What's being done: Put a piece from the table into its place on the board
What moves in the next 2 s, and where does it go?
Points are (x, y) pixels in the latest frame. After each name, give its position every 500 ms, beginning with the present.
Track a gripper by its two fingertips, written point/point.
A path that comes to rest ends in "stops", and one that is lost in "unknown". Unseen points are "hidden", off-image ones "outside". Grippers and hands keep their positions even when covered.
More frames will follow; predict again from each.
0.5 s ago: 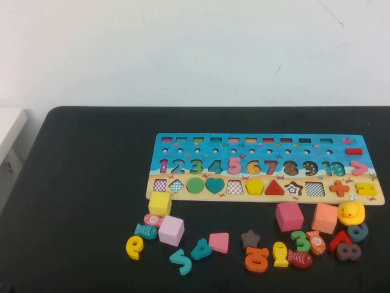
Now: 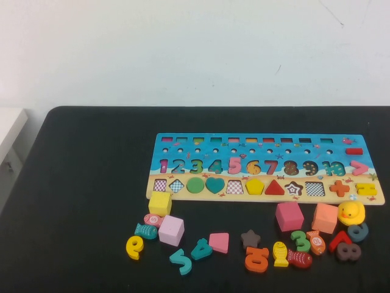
robot's left gripper: (4, 266)/(4, 266) outside outside stops

